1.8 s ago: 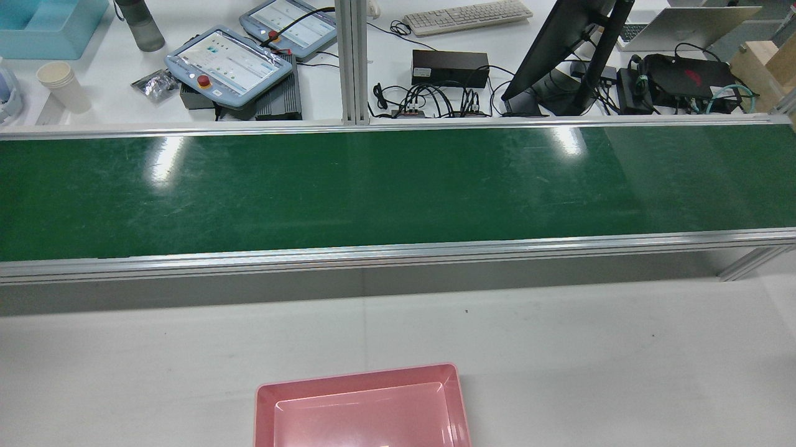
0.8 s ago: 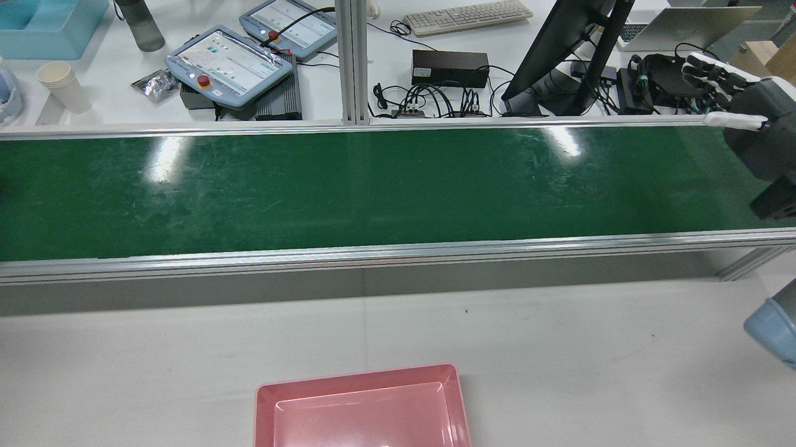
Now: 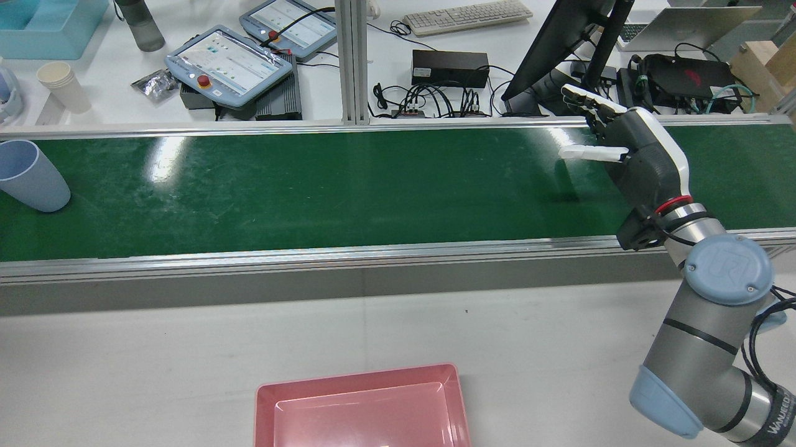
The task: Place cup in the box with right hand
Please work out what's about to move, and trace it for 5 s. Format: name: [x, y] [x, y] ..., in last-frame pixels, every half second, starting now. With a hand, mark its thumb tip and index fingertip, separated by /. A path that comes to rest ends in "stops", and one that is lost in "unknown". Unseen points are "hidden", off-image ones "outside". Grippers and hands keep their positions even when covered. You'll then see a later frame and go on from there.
light blue plastic cup: [29, 175] [77, 173] [126, 171] [176, 170] [226, 168] [275, 167] [325, 166] [372, 164] [418, 163] [465, 161] [511, 160]
five-fingered robot hand: [560, 153]/[563, 87] [552, 155]/[555, 92] [549, 154]/[552, 91] [543, 157]/[548, 92] [533, 167]/[543, 97] [528, 172]/[537, 103] [523, 177]/[530, 109] [522, 179]/[530, 110] [521, 179]/[529, 112] [516, 180]/[524, 112] [511, 184]/[517, 115]

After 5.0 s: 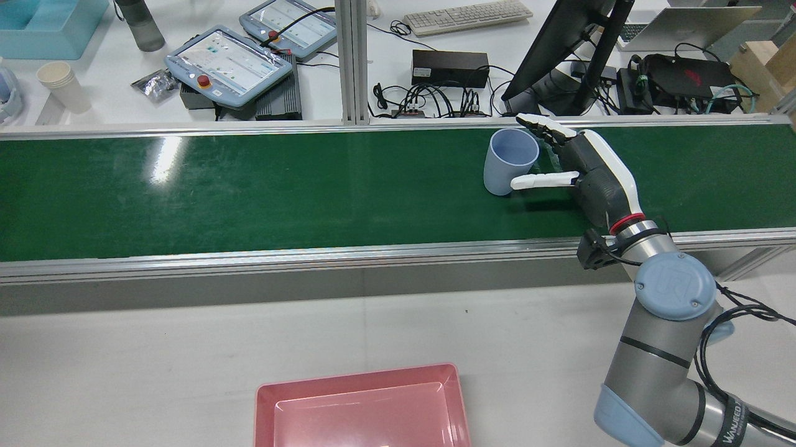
light blue plastic cup: [511, 160] [534, 153] [557, 146] [542, 138] [465, 228] [402, 338] [383, 390] [398, 435] [366, 429] [342, 435] [335, 443]
five-fingered robot hand: [511, 184]/[517, 115] [521, 170]/[523, 118] [530, 156]/[528, 120] [512, 154]/[502, 113] [434, 260]/[418, 206] [368, 381]/[350, 312] [350, 438]/[333, 330] [386, 446]/[336, 320] [459, 361]/[420, 238] [570, 250]/[537, 144] [645, 183]/[612, 91]

